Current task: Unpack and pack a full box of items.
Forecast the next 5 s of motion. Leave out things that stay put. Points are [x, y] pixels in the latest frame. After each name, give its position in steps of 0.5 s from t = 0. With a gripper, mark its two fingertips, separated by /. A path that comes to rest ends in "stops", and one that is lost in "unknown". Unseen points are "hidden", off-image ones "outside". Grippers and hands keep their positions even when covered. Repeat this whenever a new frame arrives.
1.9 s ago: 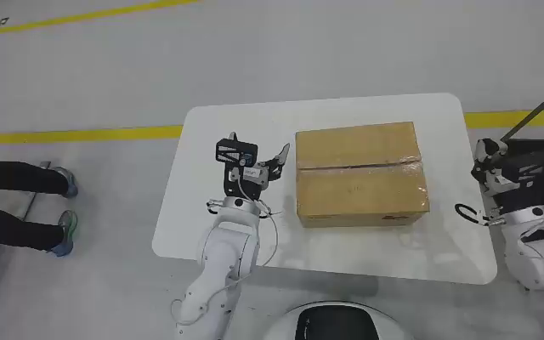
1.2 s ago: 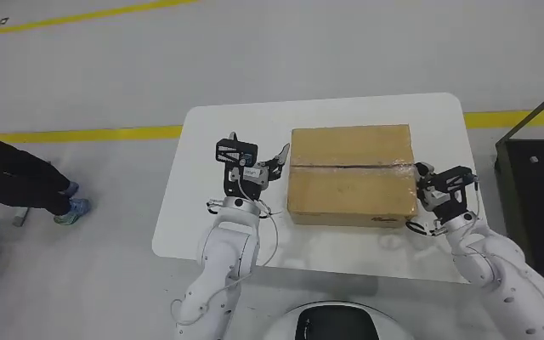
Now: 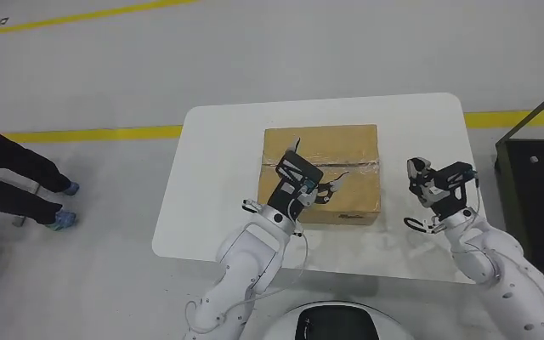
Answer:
clear packing tape strip: [320, 166] [320, 166] [320, 166] [320, 166] [319, 165] [318, 165] [309, 163] [291, 152] [255, 140] [220, 149] [222, 147]
robot's left gripper: [294, 138]/[350, 178] [337, 148]/[384, 199] [350, 145]/[384, 187] [346, 153]/[373, 191] [343, 149]/[368, 186] [350, 147]/[366, 173] [357, 151]/[361, 156] [334, 129]/[335, 130] [236, 111]/[237, 112] [176, 116]/[177, 116] [146, 121]/[193, 130]
robot's right gripper: [406, 160]/[406, 160] [428, 160]/[428, 160] [431, 163]/[432, 163] [429, 163]/[429, 163] [430, 164]/[430, 164] [429, 163]/[430, 163] [428, 161]/[429, 161] [427, 146]/[427, 145] [387, 145]/[388, 145] [368, 154]/[369, 154] [366, 157]/[366, 156]

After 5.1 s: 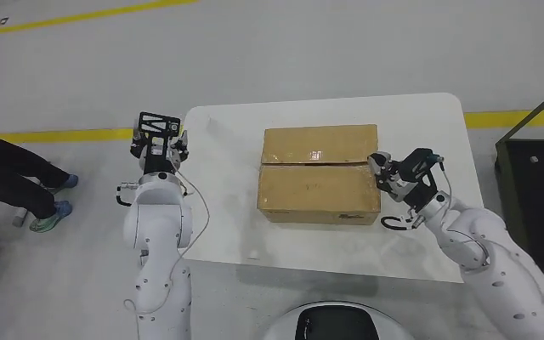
clear packing tape strip: [223, 145] [247, 165] [247, 166] [247, 166] [247, 166] [247, 166] [247, 166] [249, 167] [249, 170] [248, 174] [247, 176]
robot's left gripper: [132, 126]/[190, 135] [155, 122]/[219, 139] [303, 126]/[344, 172] [313, 131]/[352, 177] [293, 131]/[327, 172] [300, 130]/[324, 174] [294, 124]/[319, 166] [313, 135]/[316, 141] [320, 151]/[320, 151] [302, 110]/[323, 144] [291, 87]/[318, 130]
robot's right gripper: [366, 157]/[366, 157] [378, 148]/[378, 148] [425, 142]/[426, 142] [433, 148]/[433, 148] [432, 148]/[432, 148] [432, 149]/[433, 149] [431, 148]/[431, 148] [432, 147]/[433, 147] [433, 145]/[433, 145] [433, 144]/[434, 144] [436, 148]/[436, 148]

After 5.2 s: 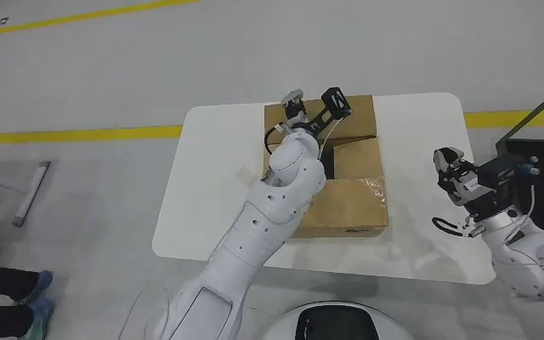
robot's left gripper: [290, 91]/[317, 132] [289, 96]/[317, 135] [278, 109]/[324, 140] [262, 133]/[315, 156] [257, 132]/[311, 154] [257, 132]/[311, 154] [257, 132]/[311, 154] [257, 132]/[311, 154] [258, 133]/[312, 154] [277, 136]/[326, 171] [289, 143]/[332, 187]
robot's right gripper: [433, 150]/[433, 150] [429, 151]/[429, 151] [415, 158]/[415, 157] [399, 173]/[399, 173] [376, 177]/[387, 166] [369, 186]/[378, 175] [365, 210]/[370, 196] [360, 212]/[362, 208] [367, 188]/[367, 188] [371, 188]/[371, 187] [367, 201]/[376, 178]

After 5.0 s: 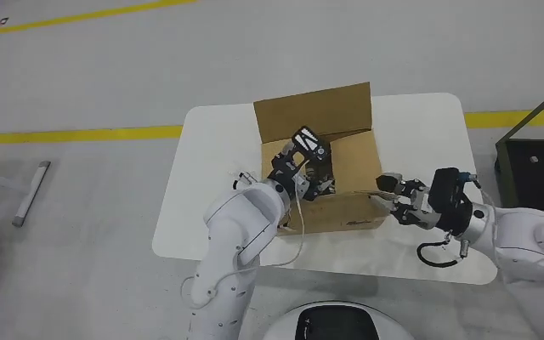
cardboard box: [320, 162] [320, 163] [320, 163] [322, 170] [324, 180] stops
robot's left gripper: [289, 143]/[332, 187] [301, 156]/[339, 208] [296, 165]/[333, 218] [277, 153]/[319, 199] [289, 153]/[332, 193] [287, 157]/[330, 192] [279, 160]/[316, 193] [290, 170]/[293, 172] [283, 156]/[295, 163] [213, 143]/[265, 163] [200, 150]/[248, 171]
robot's right gripper: [367, 201]/[376, 178] [406, 165]/[406, 165] [372, 203]/[375, 190] [367, 229]/[367, 228] [364, 236]/[364, 236] [389, 193]/[389, 193] [393, 176]/[393, 176] [377, 174]/[377, 173] [371, 177]/[372, 177] stops

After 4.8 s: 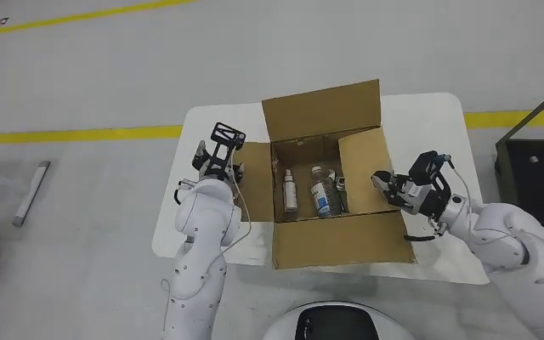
cardboard box: [326, 178] [326, 178] [328, 177] [328, 177] [328, 177] [328, 177] [330, 177] [338, 176] [344, 177] [349, 176] [354, 176]
robot's left gripper: [196, 147]/[245, 168] [201, 138]/[250, 159] [241, 117]/[301, 142] [325, 165]/[374, 189] [324, 171]/[372, 192] [332, 186]/[375, 190] [339, 188]/[376, 183] [366, 175]/[402, 173] [409, 165]/[457, 180] [433, 172]/[489, 198] [433, 178]/[489, 206]
robot's right gripper: [369, 178]/[369, 177] [377, 166]/[377, 166] [416, 159]/[416, 159] [408, 171]/[408, 171] [402, 176]/[402, 176] [399, 179]/[400, 179] [395, 178]/[396, 178] [414, 164]/[427, 158] [458, 155]/[475, 153] [484, 141]/[502, 144] [478, 143]/[489, 144]

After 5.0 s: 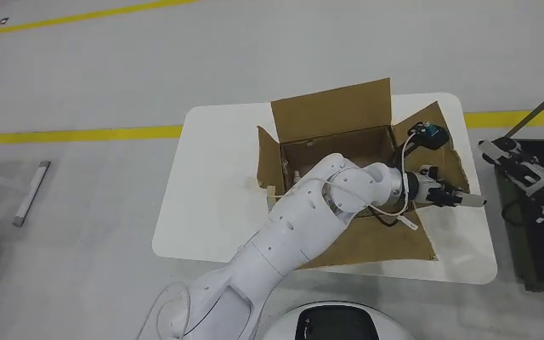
clear plastic water bottle: hidden hidden [334, 193] [332, 194] [331, 195] [330, 195] [328, 195] [327, 195] [327, 195] [308, 179] [285, 158]
robot's left gripper: [433, 178]/[489, 206] [431, 177]/[486, 204] [425, 165]/[479, 191] [351, 153]/[401, 176] [328, 169]/[377, 185] [318, 182]/[367, 189] [303, 187]/[350, 194] [309, 191]/[343, 195] [314, 189]/[336, 192] [321, 185]/[344, 187] [309, 160]/[335, 161]
robot's right gripper: [478, 143]/[489, 144] [450, 148]/[460, 147] [448, 154]/[449, 154] [447, 161]/[448, 161] [448, 162]/[448, 162] [449, 162]/[449, 162] [447, 165]/[448, 165] [446, 167]/[446, 167] [446, 167]/[446, 167] [448, 166]/[449, 166] [461, 159]/[462, 159]

